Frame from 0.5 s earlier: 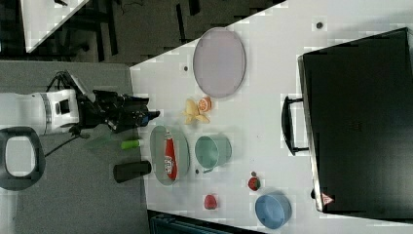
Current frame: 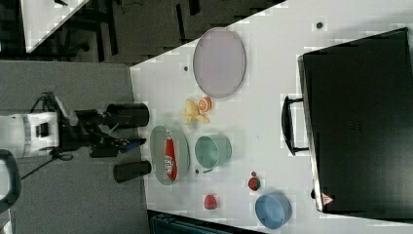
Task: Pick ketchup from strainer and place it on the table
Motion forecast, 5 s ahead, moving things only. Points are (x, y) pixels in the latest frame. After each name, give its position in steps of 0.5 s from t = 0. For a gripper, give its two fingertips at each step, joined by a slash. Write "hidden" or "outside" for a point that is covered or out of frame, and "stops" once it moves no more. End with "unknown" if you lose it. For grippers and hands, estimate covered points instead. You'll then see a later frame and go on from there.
red ketchup bottle: (170, 156) (170, 156) (170, 156) (170, 156) (170, 156) (170, 156) (170, 155) (159, 154) (157, 146) (182, 124) (208, 103)
black robot gripper: (145, 141)/(131, 122) (136, 156)/(125, 143) (126, 171)/(118, 165) (140, 173)/(133, 170) (170, 165)/(161, 165) (172, 165)/(165, 164) (175, 164)/(169, 164) (165, 165)/(160, 164) (164, 160)/(158, 158) (189, 141)/(183, 138) (214, 123)/(207, 119)

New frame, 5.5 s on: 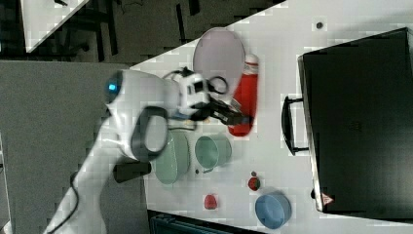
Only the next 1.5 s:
red ketchup bottle: (245, 98) (248, 108) (251, 118) (253, 124)
black robot gripper: (251, 120)/(245, 116) (249, 123)/(241, 120) (248, 125)/(237, 124) (247, 127)/(235, 127)

